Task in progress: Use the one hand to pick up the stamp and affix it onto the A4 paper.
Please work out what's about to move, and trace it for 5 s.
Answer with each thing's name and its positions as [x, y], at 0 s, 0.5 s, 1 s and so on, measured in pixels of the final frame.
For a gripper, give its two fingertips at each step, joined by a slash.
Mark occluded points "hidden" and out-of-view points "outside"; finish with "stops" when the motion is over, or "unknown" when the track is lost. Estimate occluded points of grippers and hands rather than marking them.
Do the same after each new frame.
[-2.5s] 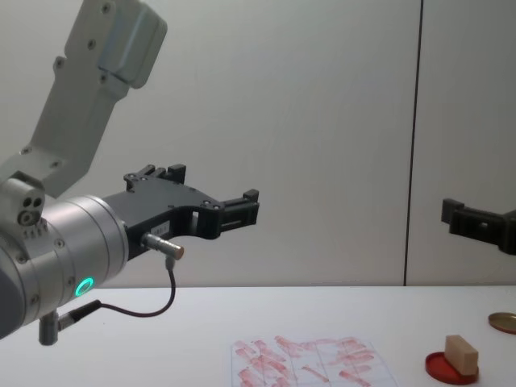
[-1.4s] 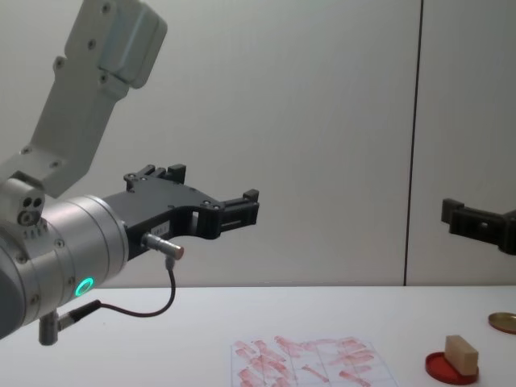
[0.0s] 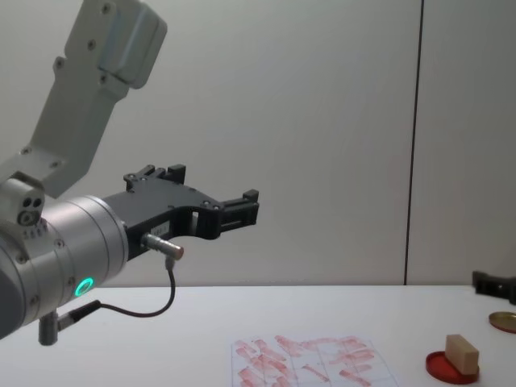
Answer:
wooden stamp: [461, 355] [461, 355] [461, 355] [461, 355] [461, 355] [462, 356] [463, 360] [461, 359] [446, 311] [419, 278] [366, 303]
robot's right gripper: [470, 280]/outside [448, 302]/[506, 297] [430, 315]/[488, 309] [430, 330]/[486, 325] [444, 345]/[475, 342] [451, 352]/[465, 351] [453, 361]/[466, 360] [451, 361]/[464, 360] [441, 312]/[454, 310] [409, 270]/[422, 268] [352, 298]/[364, 295]

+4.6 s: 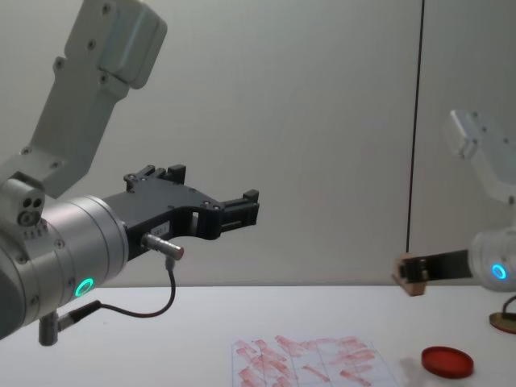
wooden stamp: [410, 275] [355, 310] [335, 356] [329, 379] [327, 382] [327, 384] [328, 381] [327, 369] [332, 300] [376, 245] [432, 249]
paper with red marks: [313, 372] [313, 372] [313, 372] [313, 371] [312, 375] [313, 376] [315, 374] [313, 363] [313, 361] [313, 366] [313, 366]
robot's right gripper: [397, 273]/[410, 271] [345, 306]/[357, 303] [324, 352]/[336, 348] [319, 377]/[331, 373] [317, 385]/[329, 380] outside outside [318, 382]/[330, 378] [314, 294]/[327, 291] [363, 242]/[376, 240] [432, 249]/[446, 248]

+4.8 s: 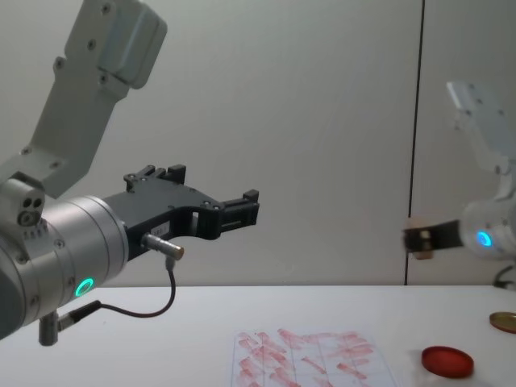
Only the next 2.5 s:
wooden stamp: [419, 238] [452, 266] [466, 297] [457, 324] [455, 334] [454, 344]
robot's right gripper: [407, 242]/[420, 241] [457, 265]/[471, 264] [455, 302]/[468, 301] [443, 333]/[456, 332] [427, 339]/[459, 336] [412, 303]/[468, 298]

